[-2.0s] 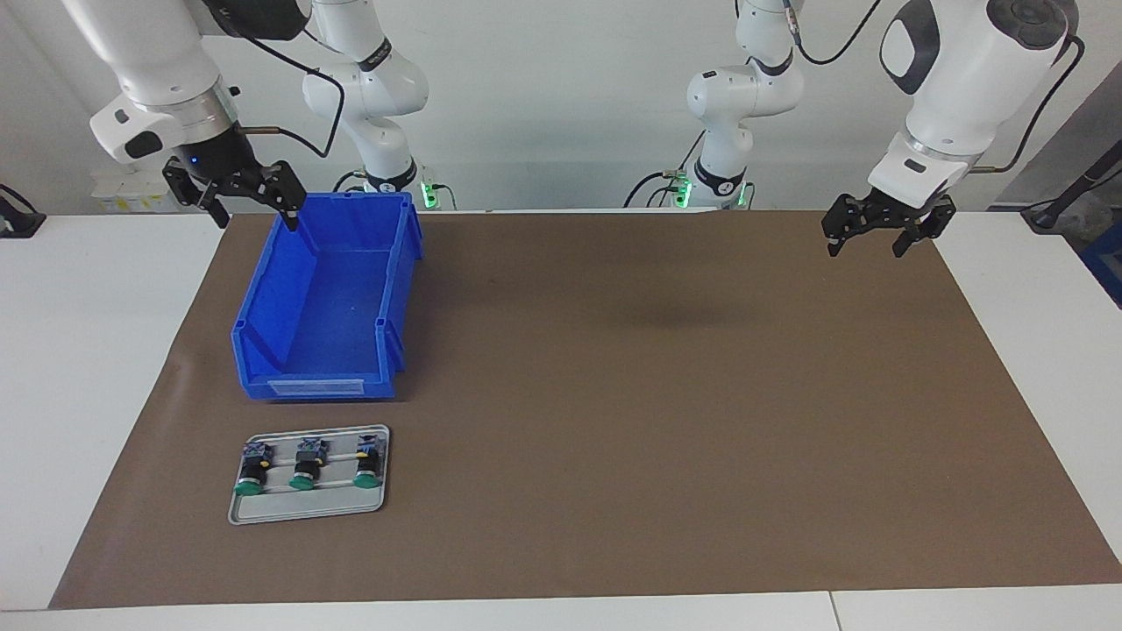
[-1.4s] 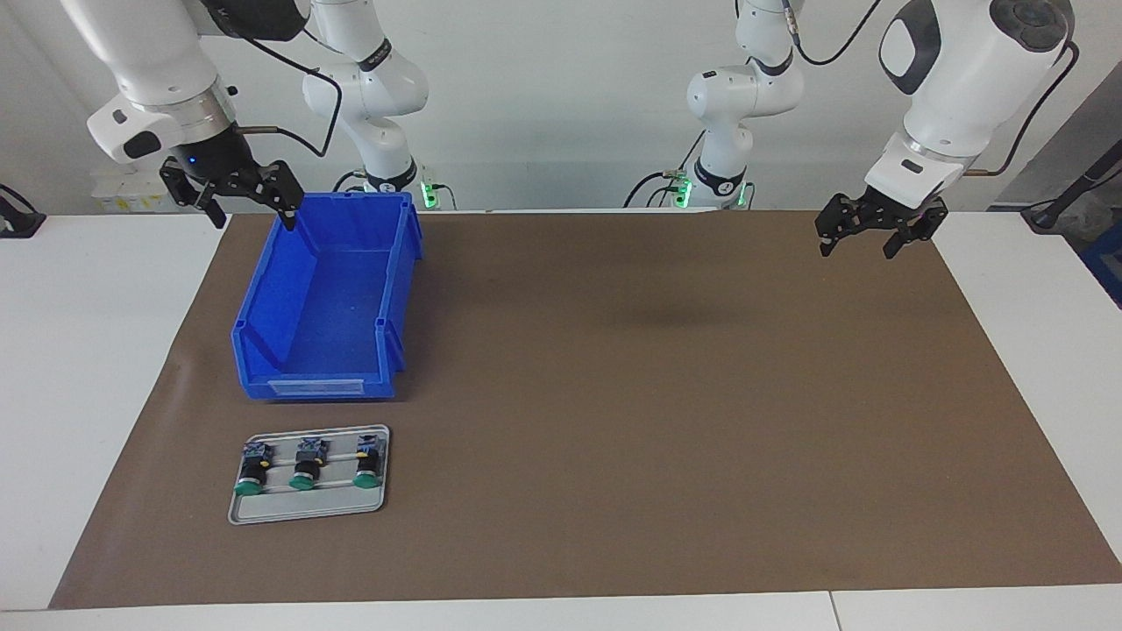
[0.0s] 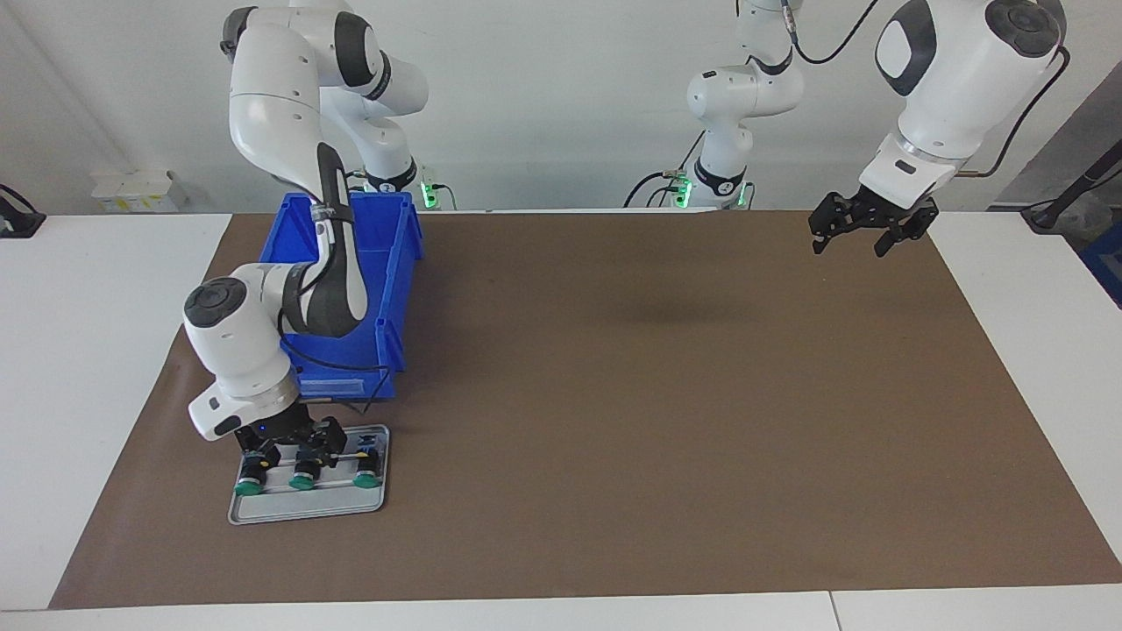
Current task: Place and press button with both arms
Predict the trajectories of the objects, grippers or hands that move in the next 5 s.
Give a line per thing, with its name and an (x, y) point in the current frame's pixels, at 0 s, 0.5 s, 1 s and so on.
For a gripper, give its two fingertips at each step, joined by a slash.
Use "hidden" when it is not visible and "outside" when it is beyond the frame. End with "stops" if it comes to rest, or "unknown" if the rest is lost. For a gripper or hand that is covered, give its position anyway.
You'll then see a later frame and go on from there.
green-capped push button: (307, 464) (303, 464) (296, 463) (309, 439) (385, 395) (493, 373) (601, 352) (644, 350) stops
robot's left gripper: (820, 248)/(878, 251) (820, 248)/(878, 250) (820, 248)/(878, 250) (820, 248)/(878, 250) (820, 248)/(878, 250) (820, 248)/(878, 250) (820, 248)/(878, 250) (820, 248)/(878, 250) (815, 248)/(873, 250) (789, 242)/(848, 255) (724, 259)/(771, 292)
robot's right gripper: (277, 462)/(331, 463) (287, 461)/(334, 463) (295, 461)/(319, 463) (293, 438)/(313, 447) (424, 377)/(435, 395) (564, 335)/(571, 352) (635, 345)/(642, 360) (646, 347)/(652, 362) (646, 336)/(660, 364) (576, 329)/(602, 361) (414, 322)/(449, 352)

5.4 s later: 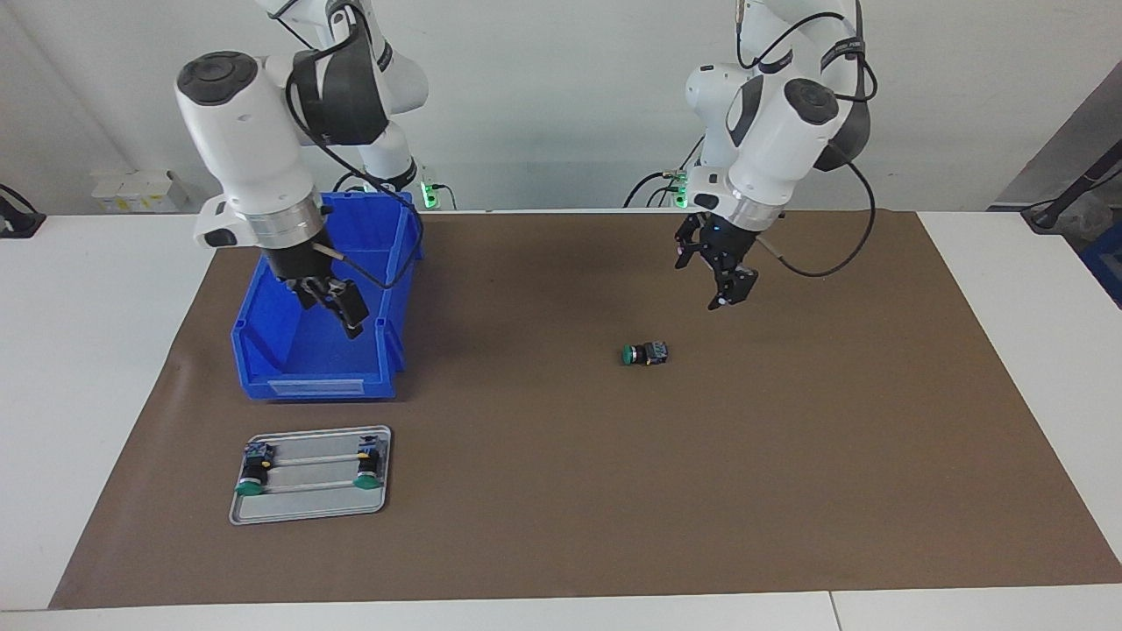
green-capped push button: (645, 354) (645, 354) (645, 354) (644, 351) (643, 347) (656, 354) (669, 361) (686, 364) (718, 350) (748, 337) (732, 337)
robot's left gripper: (679, 268)/(709, 306) (649, 292)/(670, 330) (643, 323)/(662, 360) (628, 328)/(645, 365) (624, 334)/(638, 365) (626, 345)/(633, 360) (636, 352)/(644, 367) (667, 367)/(679, 382) (699, 344)/(711, 362) (734, 328)/(743, 347) (711, 318)/(719, 337)
robot's right gripper: (306, 306)/(349, 333) (223, 268)/(278, 284) (211, 213)/(274, 222) (205, 215)/(271, 221) (214, 217)/(279, 224) (225, 218)/(290, 224) stops

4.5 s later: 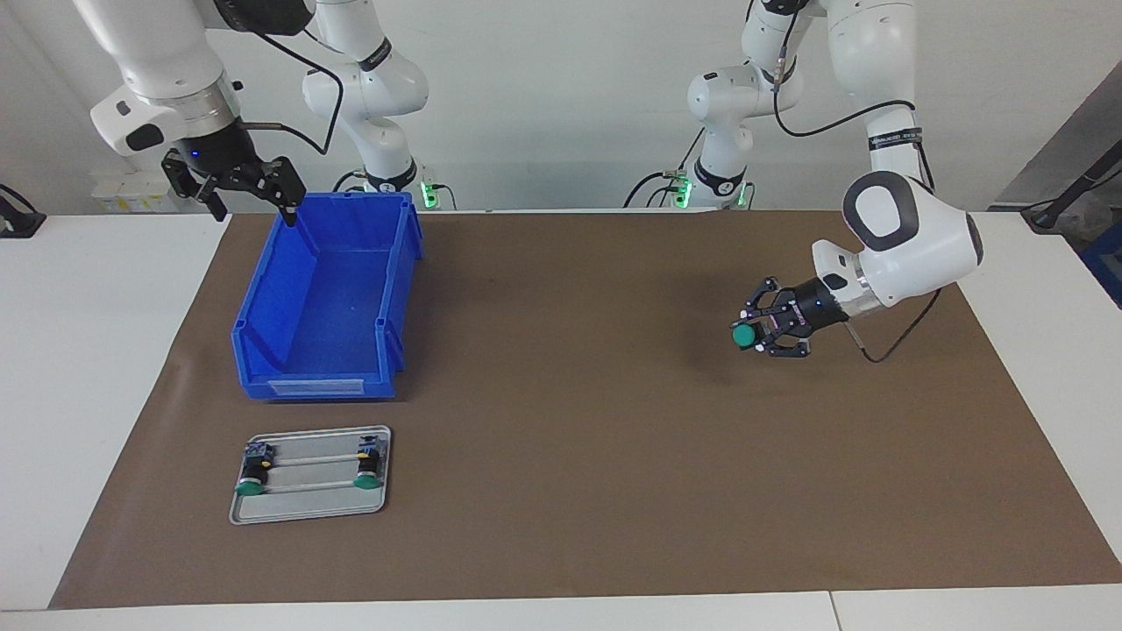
green-capped push button: (749, 337) (732, 337) (716, 338) (701, 365) (687, 377) (672, 372) (660, 355) (650, 340) (641, 330) stops
robot's left gripper: (734, 328)/(743, 348) (711, 318)/(719, 337) (702, 331)/(712, 349) (691, 362)/(705, 379) (679, 380)/(693, 397) (661, 363)/(674, 379) (651, 346)/(662, 363) (638, 327)/(648, 343) (629, 318)/(638, 335) stops

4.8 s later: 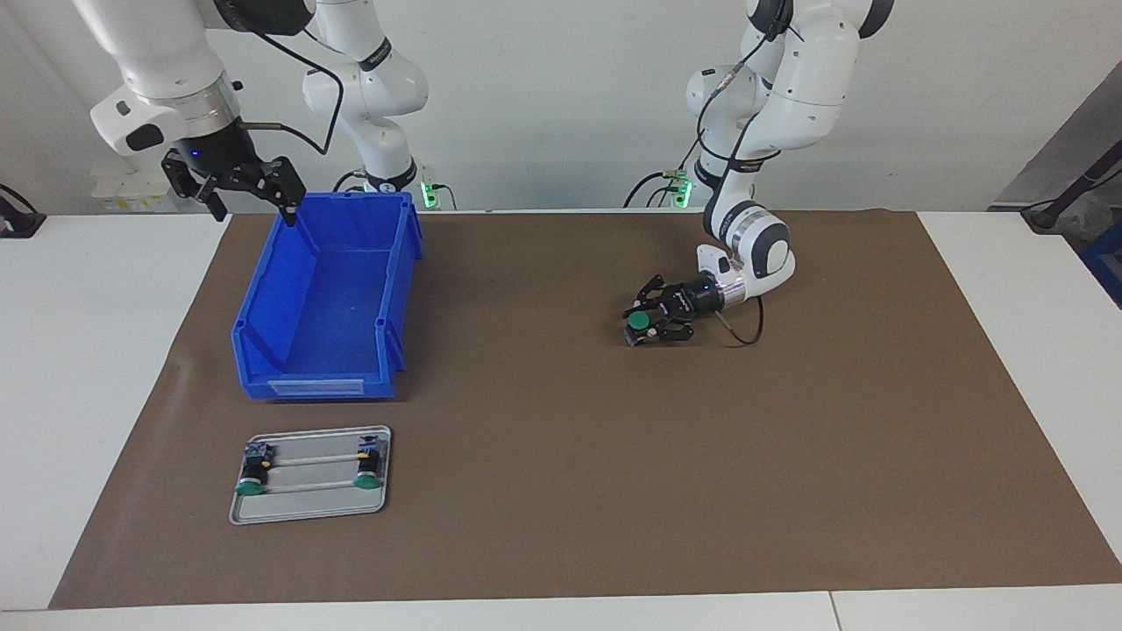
robot's left gripper: (626, 318)/(635, 335) (628, 316)/(639, 336) (627, 315)/(639, 336) (627, 307)/(646, 343) (627, 305)/(648, 344) (636, 311)/(657, 355) (662, 338)/(688, 385) (632, 359)/(668, 402) (629, 358)/(666, 401) (636, 344)/(671, 391) (644, 327)/(684, 368)

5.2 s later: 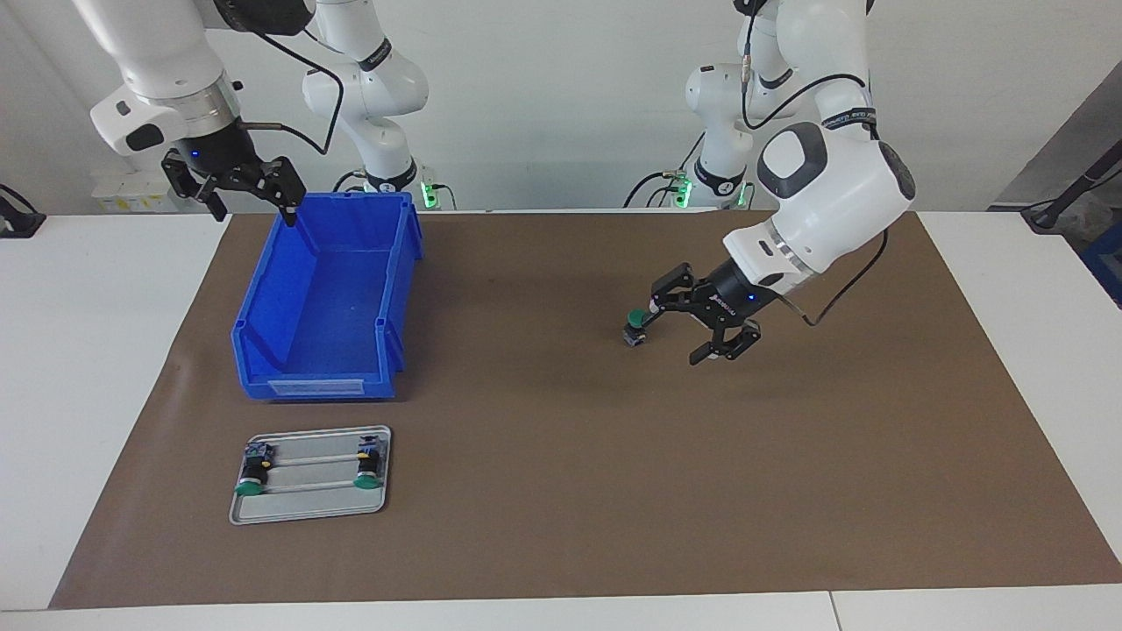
robot's left gripper: (646, 324)/(690, 359) (638, 314)/(689, 335) (624, 296)/(671, 312) (642, 305)/(652, 307) (641, 306)/(642, 307) (635, 310)/(636, 310) (635, 314)/(635, 314) (634, 313)/(635, 313) (700, 315)/(710, 316) (817, 299)/(834, 300) (843, 254)/(887, 256)
robot's right gripper: (224, 216)/(290, 222) (224, 216)/(290, 222) (224, 216)/(290, 222) (224, 216)/(290, 222) (224, 216)/(290, 222) (224, 216)/(290, 222) (224, 216)/(290, 222) (224, 216)/(290, 222) (224, 216)/(290, 222) (225, 216)/(290, 222) (251, 222)/(316, 223)

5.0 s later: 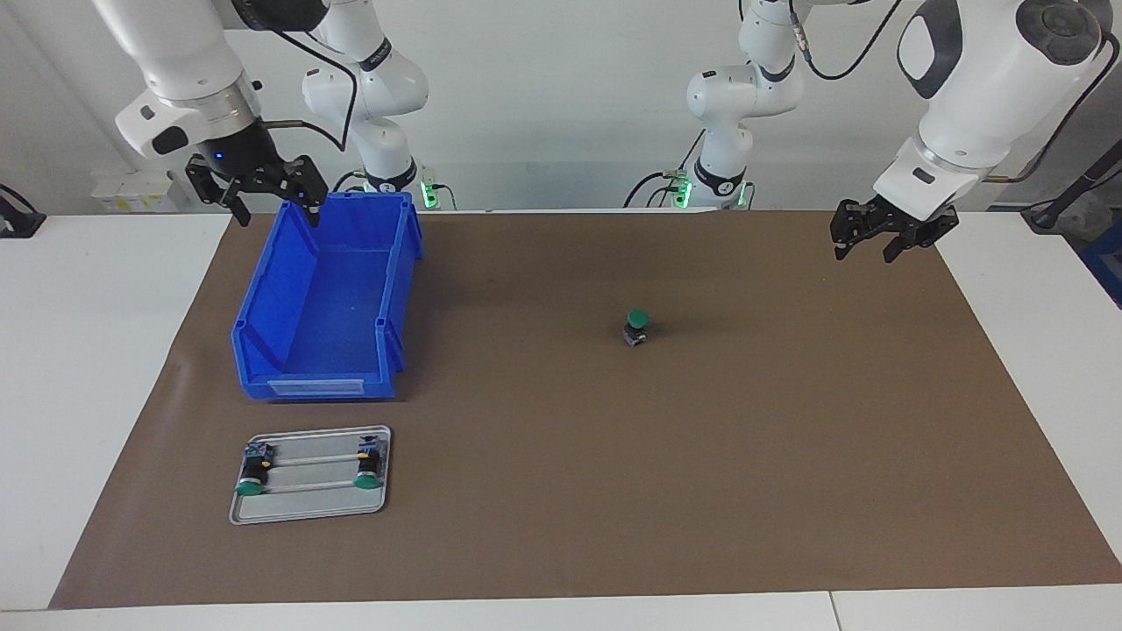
green-capped push button: (635, 328) (635, 328) (635, 328) (635, 328) (635, 328) (626, 331) (608, 339) (545, 346) (393, 355) (336, 337) (321, 327)
robot's left gripper: (843, 254)/(887, 256) (842, 251)/(905, 252) (838, 264)/(899, 260) (828, 265)/(885, 261) (824, 263)/(880, 259) (824, 262)/(879, 259) (824, 262)/(881, 261) (840, 277)/(900, 275) (854, 272)/(916, 270) stops
robot's right gripper: (251, 222)/(315, 223) (403, 256)/(463, 261) (553, 307)/(601, 324) (608, 314)/(650, 332) (615, 324)/(656, 340) (621, 330)/(647, 341) (620, 333)/(642, 341) (547, 346)/(573, 351) (378, 358)/(409, 358) (315, 338)/(344, 335) (319, 333)/(345, 327)

